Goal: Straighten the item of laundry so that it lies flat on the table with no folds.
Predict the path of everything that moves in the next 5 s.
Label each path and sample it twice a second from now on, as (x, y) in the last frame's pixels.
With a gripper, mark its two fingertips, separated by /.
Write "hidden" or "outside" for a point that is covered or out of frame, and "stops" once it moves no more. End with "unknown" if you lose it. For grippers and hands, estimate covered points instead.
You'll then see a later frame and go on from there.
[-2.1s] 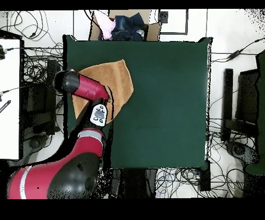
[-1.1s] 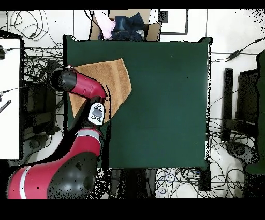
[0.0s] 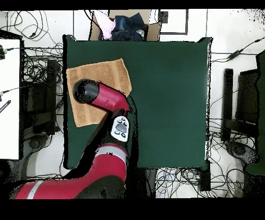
tan towel: (98, 90) (98, 90) (98, 90) (98, 90) (98, 90) (99, 91) (102, 91) (107, 92) (113, 95) (120, 100) (125, 105)
gripper: (91, 87)/(95, 94) (105, 97)/(109, 103) (112, 103)/(117, 109) (112, 103)/(117, 108) (114, 104)/(114, 104) (114, 104)/(114, 104) (120, 103)/(120, 103) (127, 101)/(128, 101) (133, 102)/(133, 102) (142, 108)/(142, 108) (145, 115)/(145, 115)

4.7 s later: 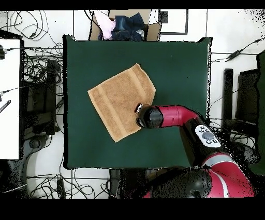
tan towel: (123, 102) (126, 108) (130, 115) (132, 120) (133, 124) stops
gripper: (143, 110)/(143, 110) (146, 119)/(146, 119) (149, 126)/(149, 126) (150, 134)/(150, 134) (150, 135)/(150, 135) (151, 136)/(151, 136) (149, 136)/(156, 137) (148, 137)/(156, 139) (145, 144)/(152, 146) (139, 139)/(146, 141) (127, 123)/(135, 125)

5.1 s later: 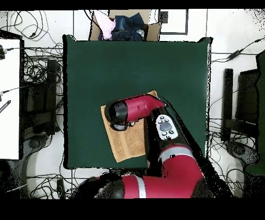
gripper: (125, 121)/(132, 123) (104, 112)/(111, 114) (95, 106)/(101, 109) (97, 99)/(104, 102) (103, 94)/(109, 98) (102, 100)/(108, 103) (100, 104)/(106, 107) (104, 105)/(110, 108) (104, 104)/(110, 108) stops

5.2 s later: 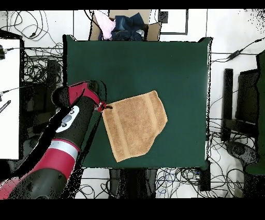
gripper: (105, 103)/(110, 106) (105, 102)/(111, 106) (106, 102)/(111, 105) (107, 101)/(109, 103) (108, 100)/(108, 100) stops

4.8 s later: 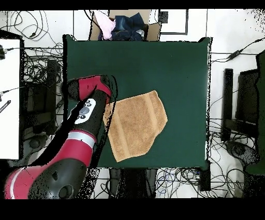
gripper: (109, 99)/(109, 99) (110, 99)/(110, 99) (110, 99)/(110, 99) (110, 99)/(110, 99) (110, 99)/(110, 99) (110, 99)/(110, 99) (109, 100)/(110, 101) (109, 104)/(111, 107) (106, 111)/(111, 116) stops

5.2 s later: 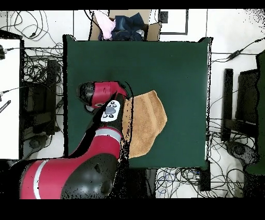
tan towel: (134, 125) (133, 124) (133, 124) (133, 124) (133, 124) (133, 124) (132, 124) (131, 123) (129, 121) stops
gripper: (107, 112)/(111, 115) (108, 112)/(108, 112) (108, 112)/(108, 112) (108, 112)/(108, 112) (108, 112)/(108, 112) (108, 112)/(108, 112) (107, 112)/(107, 112) (106, 111)/(106, 111) (106, 107)/(106, 107) stops

